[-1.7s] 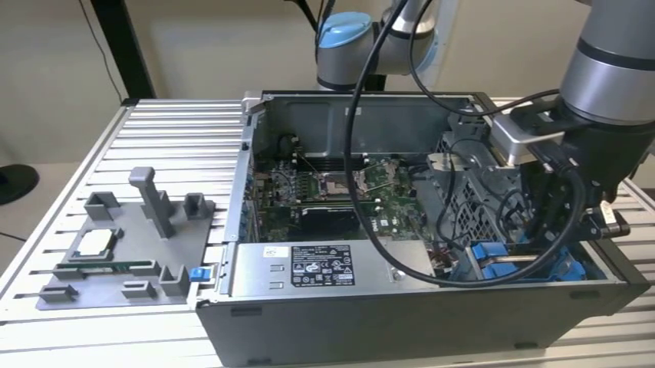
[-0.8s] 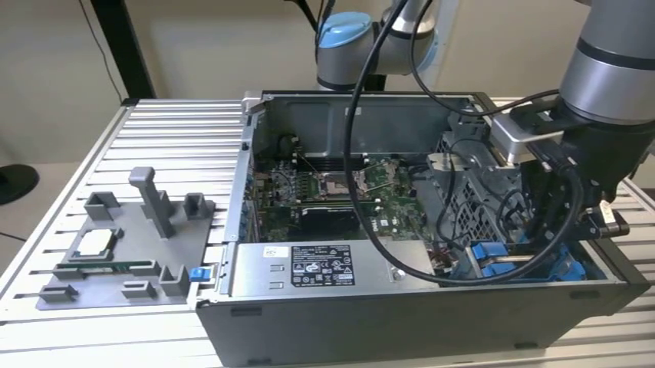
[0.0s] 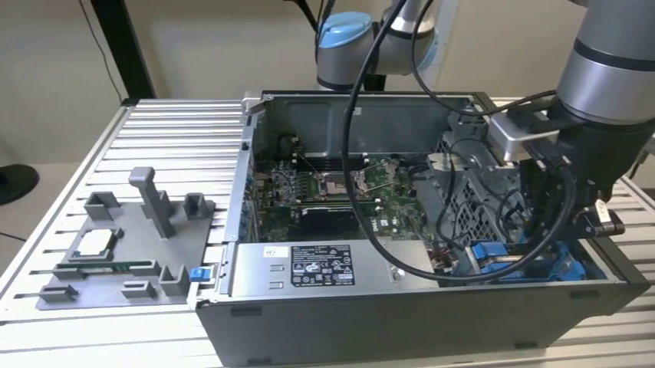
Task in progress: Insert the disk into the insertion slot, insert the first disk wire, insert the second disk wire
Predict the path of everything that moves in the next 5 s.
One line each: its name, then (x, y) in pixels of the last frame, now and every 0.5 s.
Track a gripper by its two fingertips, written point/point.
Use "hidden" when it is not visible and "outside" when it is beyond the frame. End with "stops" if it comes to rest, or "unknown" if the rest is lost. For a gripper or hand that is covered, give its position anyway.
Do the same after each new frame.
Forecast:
gripper: (535, 238)/(535, 238) (532, 242)/(532, 242) (519, 206)/(560, 263) (528, 193)/(572, 250) (531, 189)/(576, 247) (535, 189)/(582, 246) (540, 189)/(587, 246) (543, 188)/(591, 245) (548, 188)/(598, 245) (560, 189)/(613, 246) (566, 189)/(619, 246)

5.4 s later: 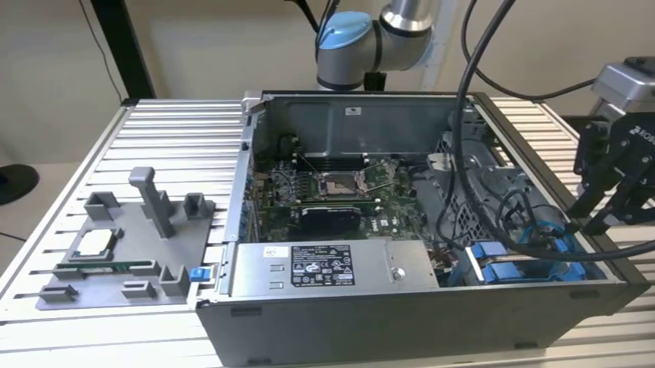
gripper: (565, 189)/(619, 246) (568, 188)/(622, 246) (565, 189)/(618, 247) (562, 190)/(614, 248) (560, 191)/(610, 249) (573, 224)/(573, 224) (572, 224)/(572, 224) (569, 225)/(569, 225) (563, 225)/(563, 225) stops

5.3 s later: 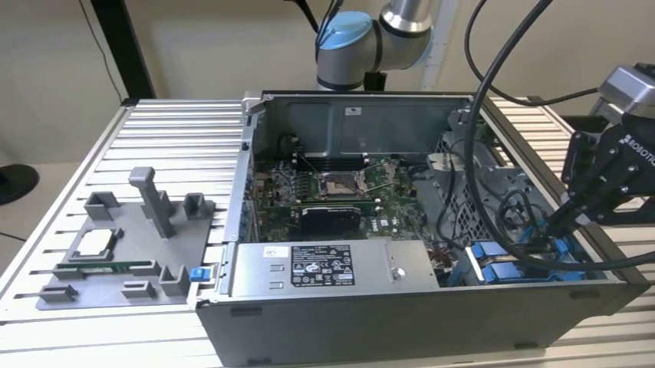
gripper: (557, 226)/(557, 226) (555, 226)/(555, 226) (554, 227)/(554, 227) (541, 193)/(585, 252) (542, 191)/(585, 250) (548, 184)/(593, 243) (555, 185)/(602, 244) (555, 191)/(603, 250) stops

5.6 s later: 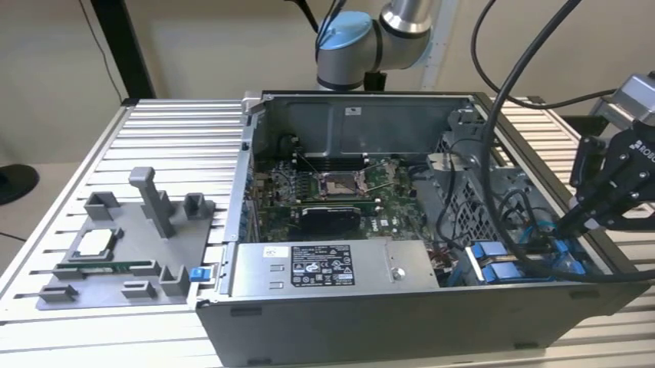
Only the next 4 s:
gripper: (553, 195)/(599, 255) (551, 197)/(597, 257) (562, 231)/(562, 231) (566, 222)/(566, 222) (559, 213)/(559, 213) (549, 206)/(549, 206) (532, 208)/(532, 208) (529, 210)/(529, 210) (529, 213)/(529, 213)

